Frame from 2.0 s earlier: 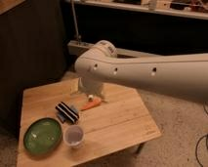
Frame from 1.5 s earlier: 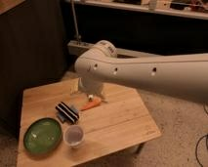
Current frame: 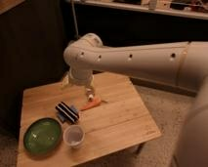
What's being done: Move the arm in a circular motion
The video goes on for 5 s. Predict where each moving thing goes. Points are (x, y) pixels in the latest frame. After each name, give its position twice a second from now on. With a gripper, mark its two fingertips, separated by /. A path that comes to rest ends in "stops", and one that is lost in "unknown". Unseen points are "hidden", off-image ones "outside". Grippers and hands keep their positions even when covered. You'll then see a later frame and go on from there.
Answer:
robot's right gripper: (66, 88)/(92, 88) (75, 73)/(98, 76) (97, 75)/(119, 81) (104, 81)/(126, 89) (107, 93)/(130, 103) (96, 98)/(121, 107) (71, 95)/(97, 99) (53, 84)/(79, 85) (64, 72)/(86, 75) (87, 70)/(107, 76) (104, 79)/(125, 86)

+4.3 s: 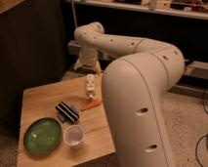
robot's right gripper: (77, 69)/(98, 73) (99, 75)/(119, 81) (112, 90)/(134, 99) (108, 103)/(133, 109) (82, 103)/(108, 103) (58, 96)/(84, 92) (56, 77)/(80, 76) (77, 65)/(98, 68) (98, 68)/(118, 73) (115, 80)/(136, 88) (106, 92)/(130, 98)

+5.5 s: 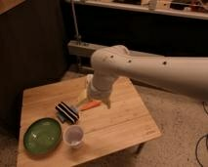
robot's right gripper: (78, 105)/(105, 105) (51, 100)/(79, 95) (55, 81)/(80, 79) (73, 68)/(96, 69) (106, 66)/(127, 71) (119, 76)/(141, 82) (103, 91)/(127, 94) (71, 104)/(97, 102) (47, 104)/(74, 100) (49, 89)/(75, 86) (68, 71)/(91, 71)

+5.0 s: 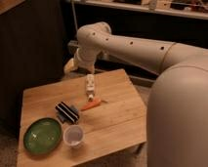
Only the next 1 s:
robot's right gripper: (68, 71)/(91, 71) (93, 64)/(114, 68) (115, 69)/(136, 76)

